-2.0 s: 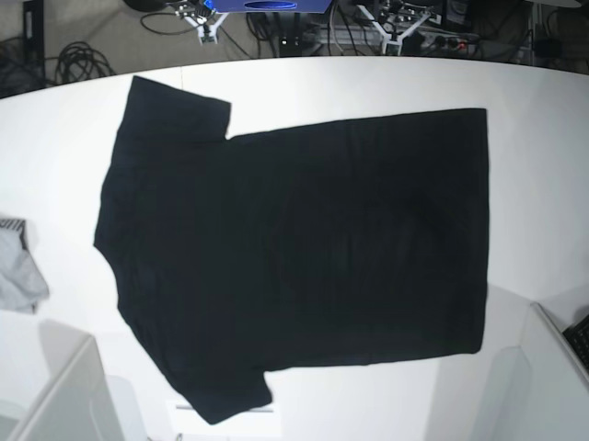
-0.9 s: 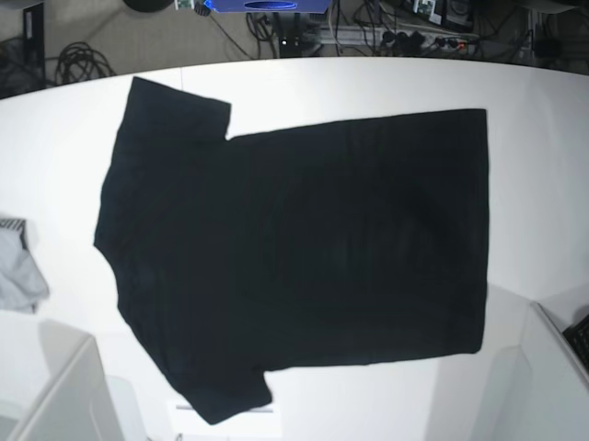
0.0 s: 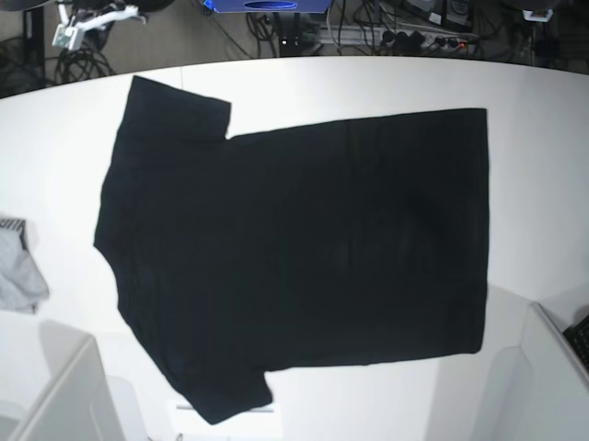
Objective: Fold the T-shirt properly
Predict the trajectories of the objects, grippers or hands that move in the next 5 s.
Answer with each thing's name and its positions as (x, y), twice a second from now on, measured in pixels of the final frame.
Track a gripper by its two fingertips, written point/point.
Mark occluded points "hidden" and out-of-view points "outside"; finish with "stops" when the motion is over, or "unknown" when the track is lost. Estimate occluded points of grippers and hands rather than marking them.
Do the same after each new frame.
black T-shirt: (285, 246) (285, 246) (285, 246) (285, 246) (285, 246) (285, 246) (285, 246) (286, 244) (296, 224) (304, 211) (306, 217)
robot's left gripper: (519, 51)/(519, 51) (537, 87)/(536, 87) (551, 114)/(515, 121) (537, 122)/(504, 129) (529, 117)/(499, 127) (503, 124)/(475, 138) (482, 137)/(460, 149) (467, 134)/(466, 135) (480, 113)/(479, 114) (495, 109)/(494, 110) (497, 126)/(495, 127)
robot's right gripper: (95, 53)/(95, 53) (122, 141)/(111, 133) (99, 156)/(87, 137) (131, 149)/(116, 132) (153, 138)/(144, 130) (150, 129)/(150, 128) (151, 128)/(150, 128) (150, 128)/(150, 128) (154, 104)/(154, 103) (159, 105)/(159, 105) (152, 143)/(152, 143)

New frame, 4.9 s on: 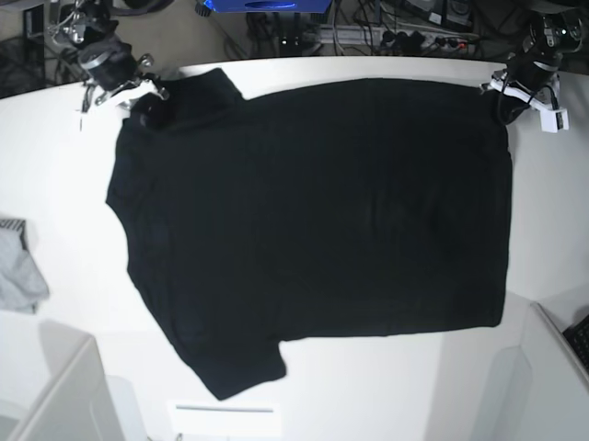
black T-shirt: (306, 215) (309, 225) (312, 238) (311, 253) stops
grey cloth with striped trim: (18, 268) (18, 268) (18, 268) (18, 268) (7, 276) hidden hidden hidden hidden hidden hidden
robot's left gripper: (497, 123)/(495, 124) (499, 141)/(497, 142) (501, 159)/(500, 160) (509, 184)/(508, 185) (510, 193)/(509, 194) (504, 199)/(503, 199) (504, 206)/(503, 207) (501, 204)/(500, 205) (511, 222)/(499, 231) (523, 253)/(510, 265) (560, 172)/(547, 184)
robot's right gripper: (154, 133)/(154, 133) (164, 177)/(163, 177) (163, 199)/(162, 199) (173, 217)/(173, 217) (186, 238)/(186, 237) (179, 238)/(179, 238) (177, 243)/(177, 243) (177, 242)/(176, 242) (178, 257)/(161, 244) (118, 267)/(105, 250) (115, 184)/(105, 164)

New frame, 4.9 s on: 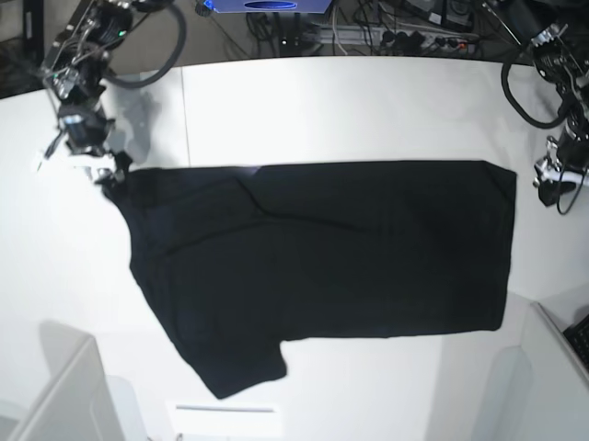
black T-shirt: (311, 257) (311, 257) (311, 257) (311, 257) (311, 257) (312, 234) (314, 204) (318, 181) stops
robot's left gripper: (561, 195)/(546, 206) (519, 168)/(503, 177) (521, 169)/(510, 181) (510, 186)/(500, 198) (503, 191)/(502, 192) (510, 167)/(509, 168) (516, 137)/(515, 138) (520, 112)/(519, 113) (520, 112)/(519, 113) (583, 111)/(556, 131) outside/(586, 208)
robot's right gripper: (110, 205)/(98, 187) (124, 176)/(114, 156) (137, 180)/(128, 155) (138, 206)/(131, 181) (129, 187)/(129, 186) (126, 158)/(126, 157) (125, 127)/(125, 126) (127, 97)/(127, 96) (129, 95)/(129, 93) (84, 115)/(80, 101) (78, 217)/(71, 205)

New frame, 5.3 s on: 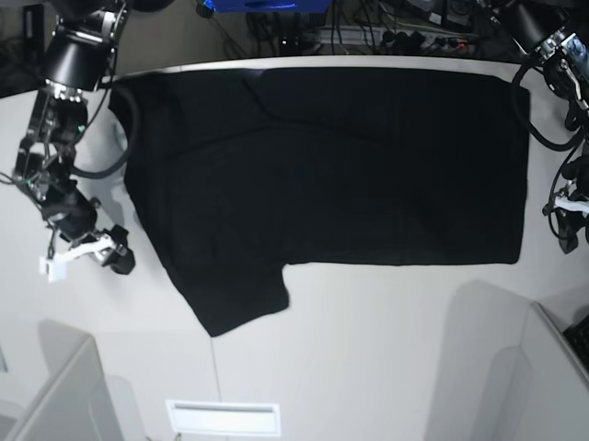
robot's left gripper: (587, 243)/(566, 250) (579, 242)/(543, 253) (582, 223)/(547, 235) (580, 223)/(545, 235) (569, 213)/(537, 226) (537, 244)/(505, 257) (532, 254)/(502, 269) (516, 261)/(505, 266) (511, 260)/(510, 261) (521, 260)/(520, 260) (527, 250)/(525, 250)
robot's right gripper: (120, 272)/(103, 259) (168, 308)/(145, 290) (185, 298)/(161, 283) (185, 296)/(162, 281) (192, 289)/(174, 280) (183, 280)/(183, 279) (183, 279)/(182, 279) (181, 279)/(181, 279) (179, 284)/(178, 283) (169, 291)/(168, 291) (147, 285)/(146, 284)

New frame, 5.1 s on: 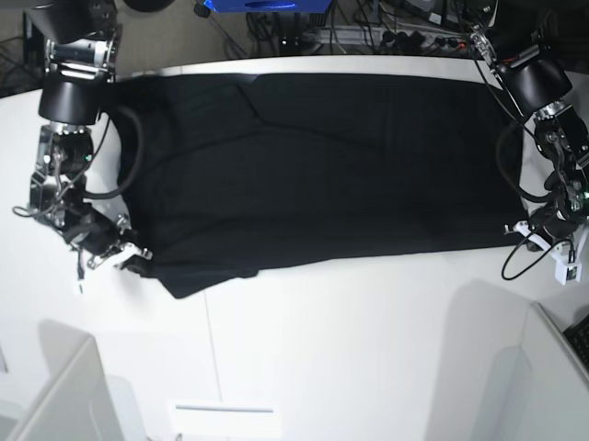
black T-shirt: (315, 170) (314, 160) (314, 151) (314, 141) (313, 133) (313, 131) (313, 131) (313, 131) (313, 131) (314, 144) (315, 168)
robot's left gripper: (530, 248)/(528, 249) (532, 225)/(531, 225) (535, 218)/(534, 218) (534, 208)/(533, 208) (530, 175)/(528, 174) (527, 157)/(525, 157) (576, 160)/(533, 160) (524, 172)/(523, 172) (507, 155)/(507, 155) (497, 149)/(497, 149) (498, 198)/(498, 198)
robot's right gripper: (144, 277)/(143, 276) (139, 257)/(139, 257) (132, 229)/(131, 228) (128, 205)/(128, 204) (134, 174)/(133, 174) (138, 153)/(138, 153) (123, 161)/(112, 152) (163, 179)/(163, 179) (148, 160)/(148, 160) (167, 146)/(167, 146) (169, 198)/(169, 198)

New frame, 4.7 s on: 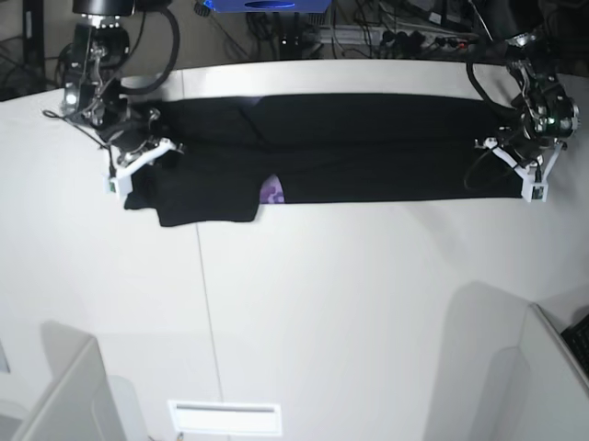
black T-shirt: (315, 152) (316, 178) (317, 193) (317, 193) (318, 193) (328, 191) (346, 192) (330, 192) (315, 193) (305, 193) (301, 193)
robot's left gripper: (498, 161)/(498, 161) (499, 211)/(499, 211) (558, 199)/(558, 199) (557, 171)/(523, 188) (519, 202)/(494, 218) (515, 200)/(513, 201) (543, 215)/(540, 216) (476, 217)/(472, 218) (392, 218)/(389, 219) (367, 218)/(363, 218) (362, 217)/(358, 217)
robot's right gripper: (168, 164)/(168, 164) (164, 209)/(164, 209) (169, 206)/(169, 206) (210, 172)/(210, 172) (212, 169)/(212, 169) (183, 175)/(183, 175) stops

